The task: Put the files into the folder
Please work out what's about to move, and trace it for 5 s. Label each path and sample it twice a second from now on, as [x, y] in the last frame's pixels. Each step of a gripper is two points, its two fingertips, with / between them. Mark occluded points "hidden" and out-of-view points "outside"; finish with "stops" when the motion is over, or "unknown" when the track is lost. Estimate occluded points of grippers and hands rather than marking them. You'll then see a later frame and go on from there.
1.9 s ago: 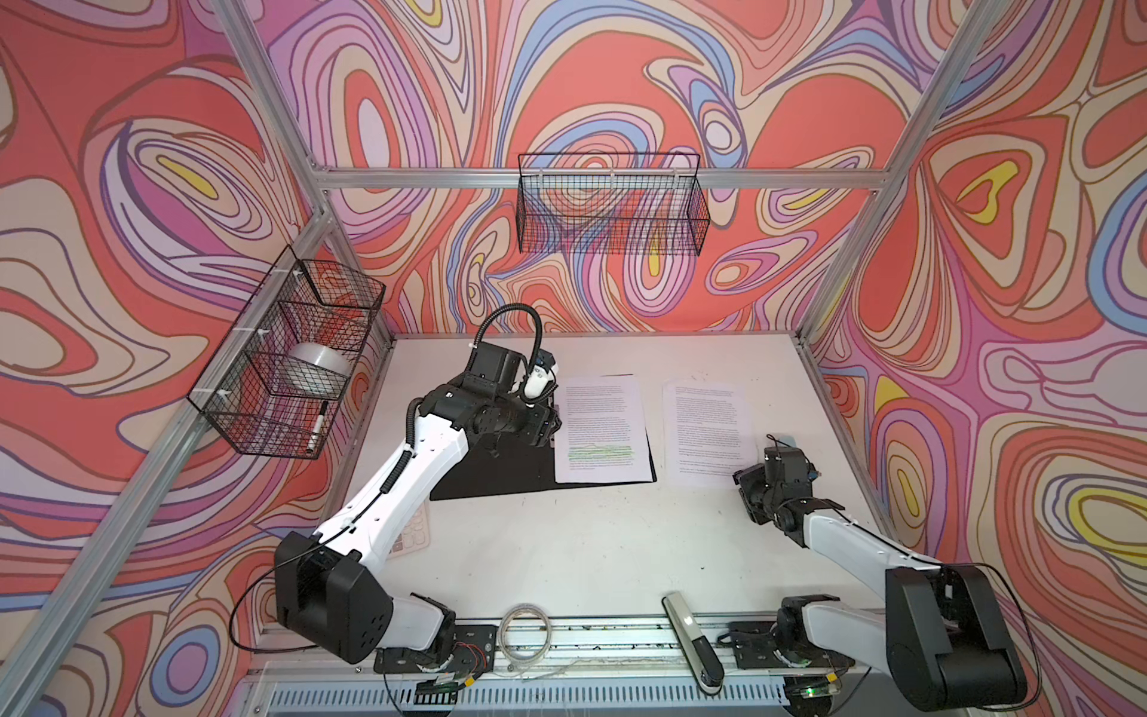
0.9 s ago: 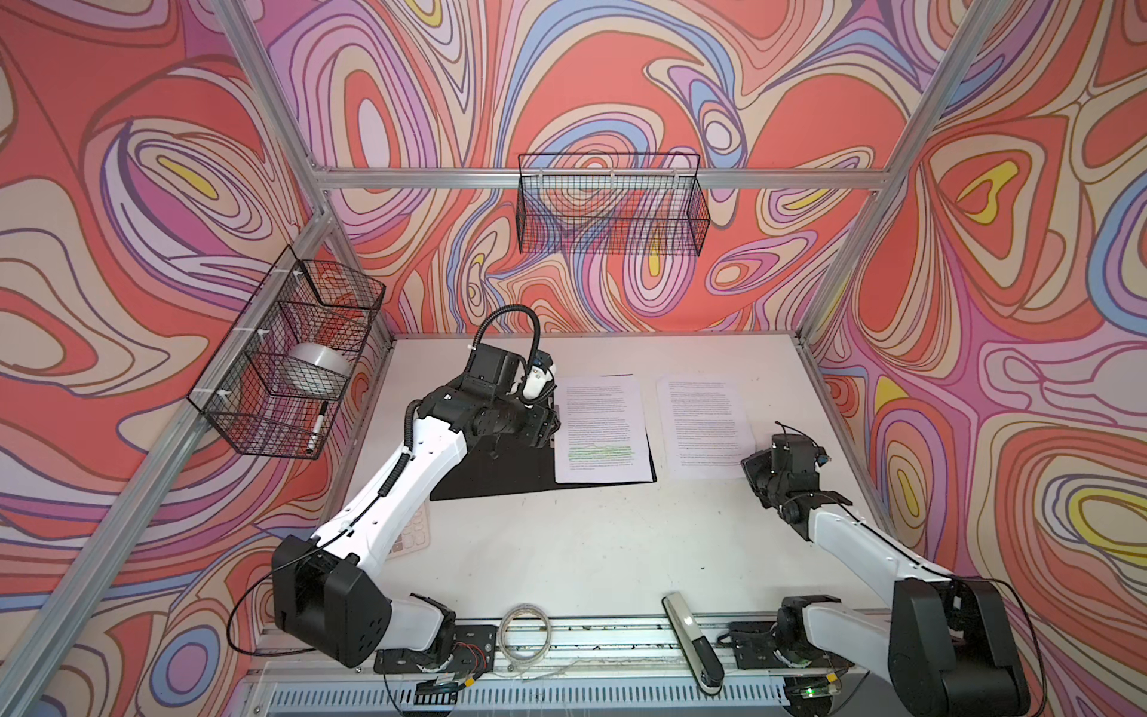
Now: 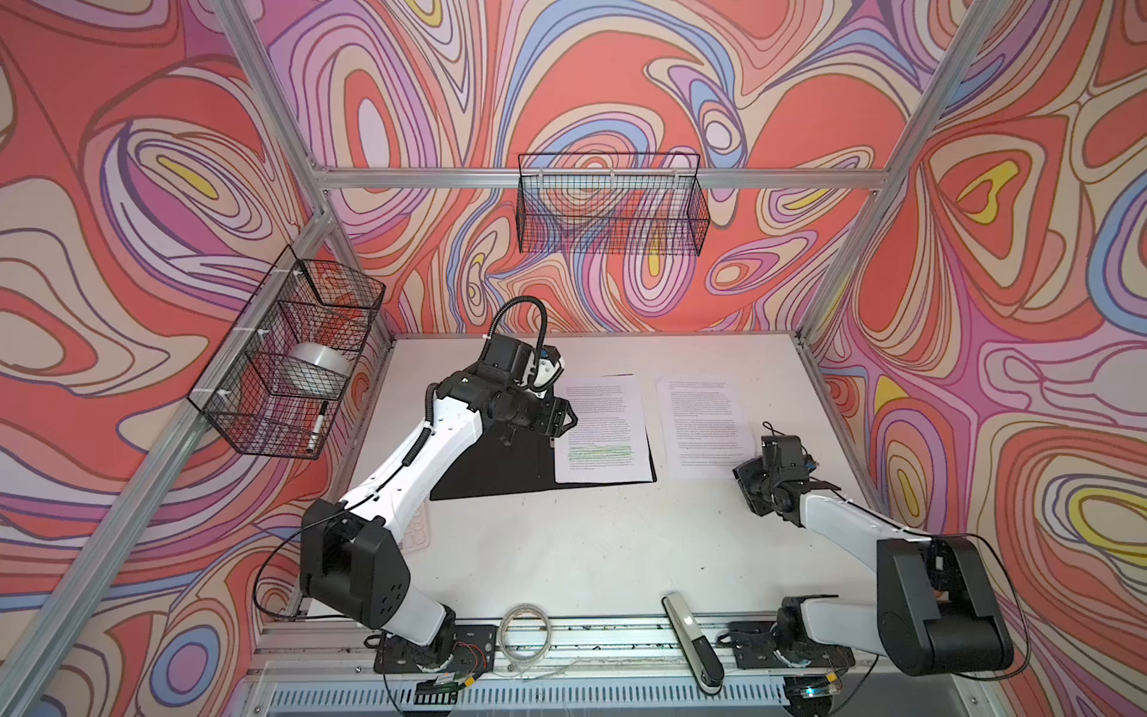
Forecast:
left gripper: [557, 434]/[577, 418] [555, 439]/[574, 424] [554, 443]/[572, 428] [571, 430]/[589, 420] [585, 420]/[603, 415] [589, 424]/[605, 419] [613, 424]/[628, 418] [643, 422]/[655, 417] [667, 423]/[678, 418] [670, 427]/[683, 426] [672, 428]/[685, 427]
right gripper: [733, 471]/[746, 462] [734, 464]/[747, 455] [733, 457]/[746, 448] [742, 450]/[755, 441] [745, 438]/[757, 431] [723, 406]/[736, 411] [721, 402]/[735, 410] [724, 405]/[739, 413] [724, 408]/[741, 417] [717, 411]/[734, 422] [710, 409]/[727, 420]

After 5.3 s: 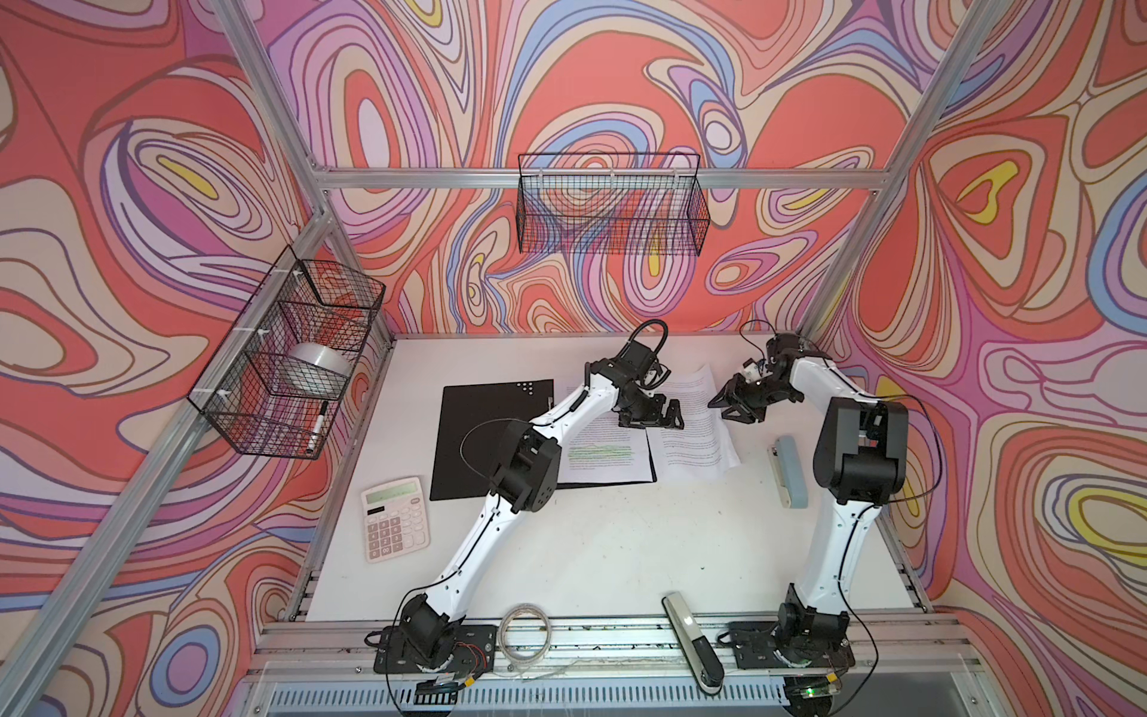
white printed sheet: [692, 423] [693, 423] [694, 423] [708, 398] [713, 380] [652, 373] [618, 400] [605, 428] stops
left gripper: [672, 428]/[685, 427] [673, 428]/[686, 426] [674, 427]/[686, 425] [667, 389]/[681, 382] [597, 402]/[613, 394] [548, 410]/[556, 400] [536, 410]/[543, 397] stops
right gripper: [708, 405]/[722, 416] [713, 411]/[724, 419] [719, 418]/[726, 421] [733, 384]/[738, 387] [713, 355]/[719, 360] [651, 353]/[654, 358] [645, 387]/[649, 392] [639, 421]/[645, 424] [637, 419]/[643, 423] [633, 424]/[639, 428] [630, 425]/[638, 429]

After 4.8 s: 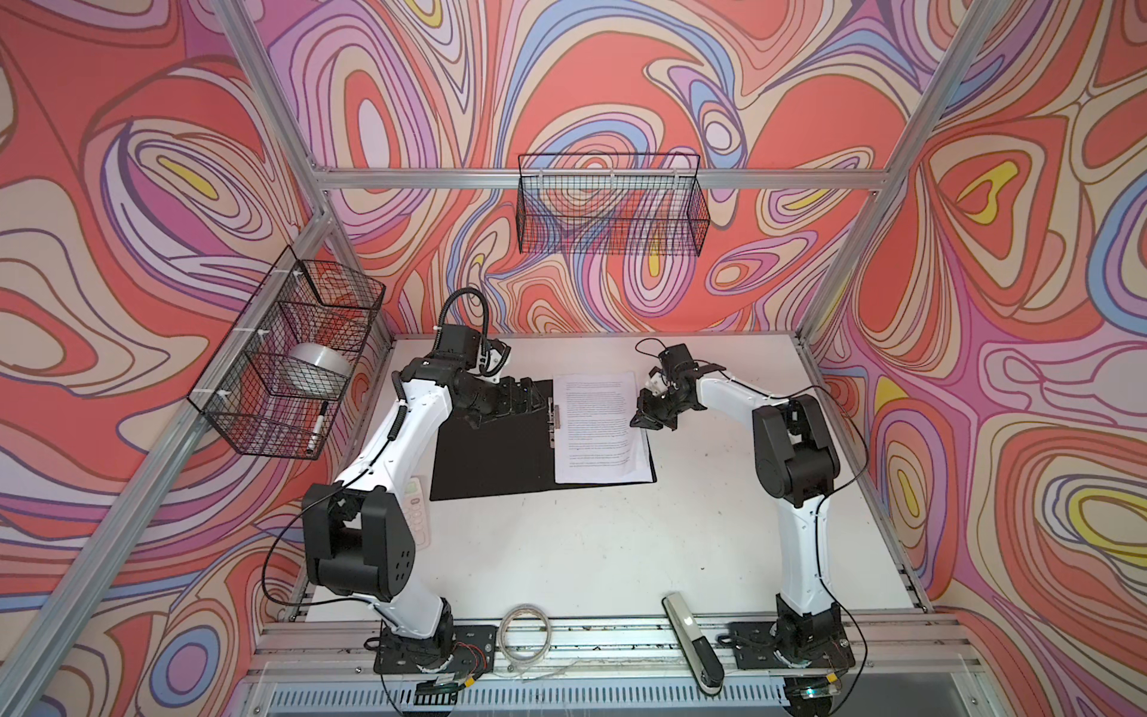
right gripper: [629, 423]/[636, 427] [631, 428]/[640, 432] [645, 419]/[654, 423] [636, 413]/[646, 416] [632, 402]/[642, 405] [632, 393]/[642, 398] [628, 391]/[638, 396] [629, 405]/[640, 409] [636, 429]/[647, 433] [642, 449]/[653, 453] [642, 455]/[654, 459]

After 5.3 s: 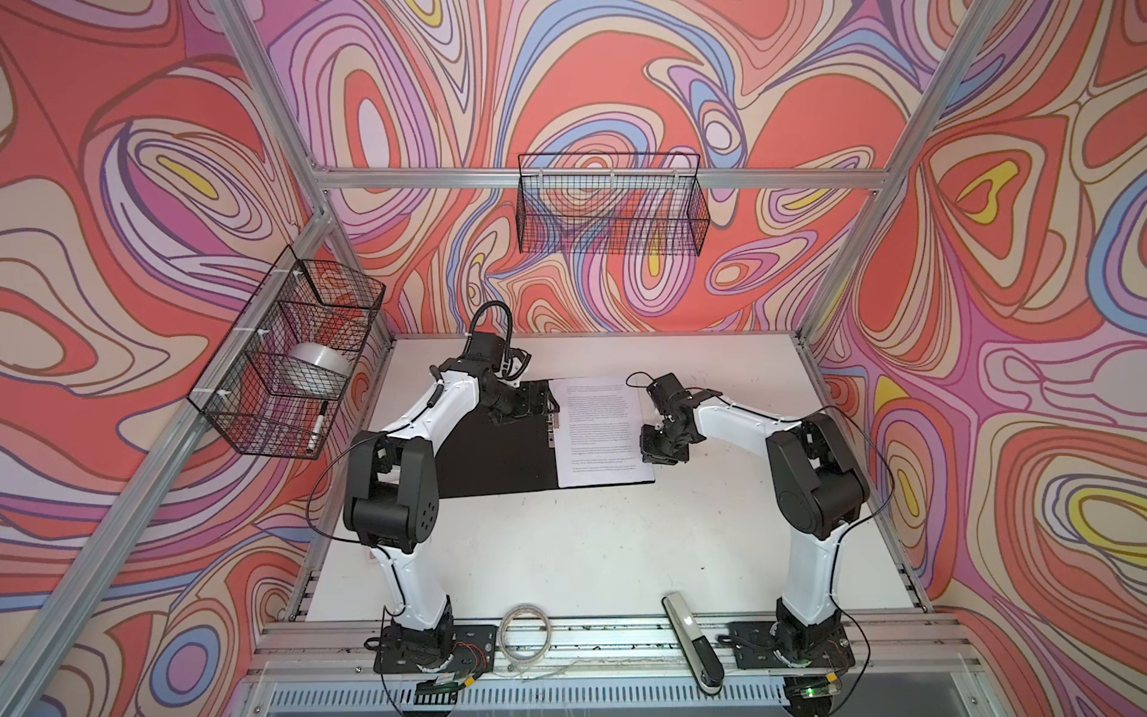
left gripper: [548, 414]/[559, 407] [550, 420]/[562, 413] [557, 423]/[573, 416] [566, 425]/[585, 418] [572, 426]/[591, 420] [572, 428]/[592, 423] [573, 428]/[593, 423] [572, 424]/[590, 418] [571, 413]/[584, 407] [574, 406]/[589, 400] [577, 401]/[592, 392]
right gripper: [642, 459]/[654, 462] [637, 460]/[650, 464] [642, 454]/[654, 457] [651, 448]/[662, 452] [658, 450]/[669, 455] [659, 456]/[670, 461] [657, 462]/[668, 468] [655, 452]/[666, 458] [652, 424]/[663, 430] stops

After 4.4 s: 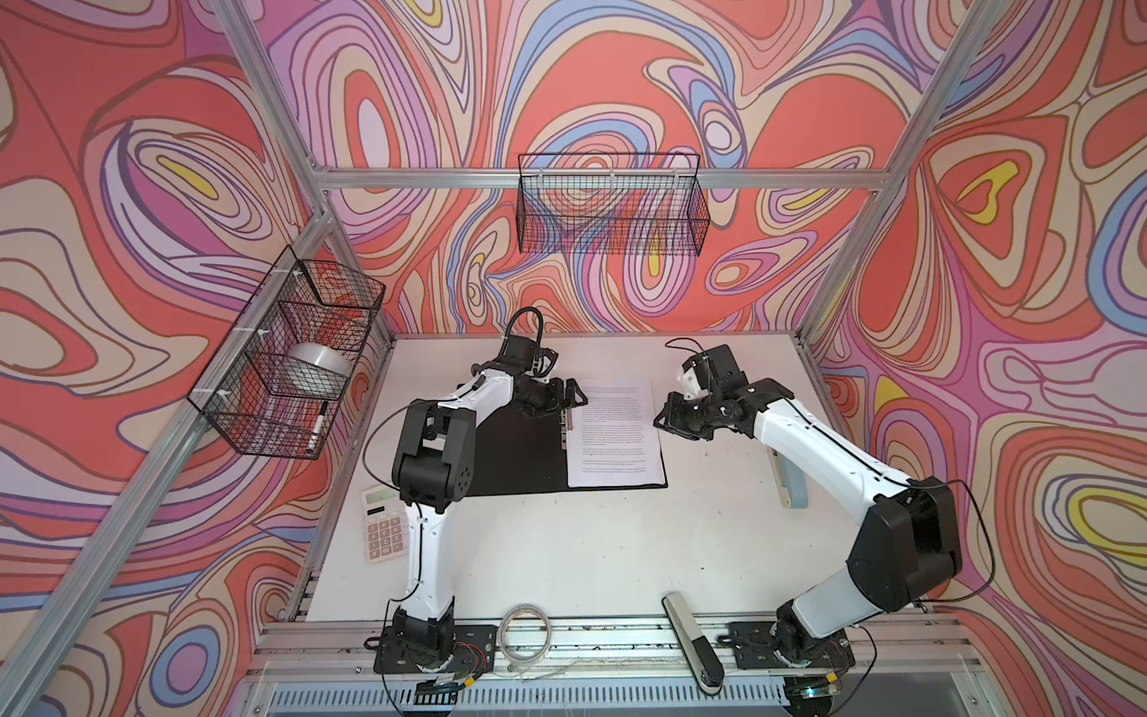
left gripper: [573, 407]/[588, 402] [576, 402]/[592, 394] [578, 400]/[594, 392] [577, 401]/[594, 393] [560, 404]/[574, 393] [536, 413]/[543, 400] [540, 420]/[549, 407] [558, 413]/[571, 404] [573, 407]/[590, 402] stops
right gripper: [652, 423]/[663, 428] [654, 426]/[664, 431] [653, 426]/[664, 431] [650, 424]/[660, 429] [638, 423]/[650, 428] [640, 414]/[653, 418] [660, 399]/[672, 405] [652, 397]/[663, 404] [644, 395]/[655, 403] stops

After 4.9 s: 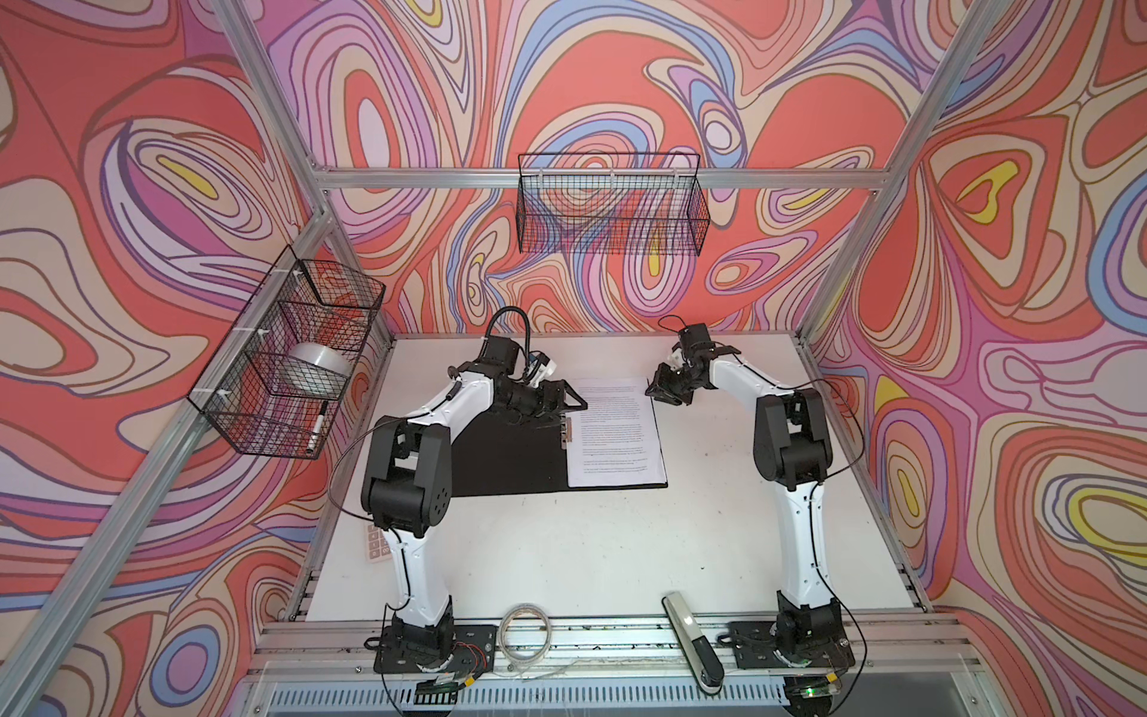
left gripper: [570, 410]/[588, 407] [553, 420]/[568, 413] [536, 430]/[547, 419] [520, 439]/[527, 425] stops
right gripper: [645, 393]/[656, 400] [617, 401]/[628, 407] [589, 409]/[601, 414] [561, 418]/[573, 421] [557, 418]/[570, 419] [556, 419]/[569, 422] [556, 419]/[568, 423] [556, 423]/[568, 427] [557, 427]/[570, 430] [558, 432]/[571, 436] [559, 437]/[572, 440]

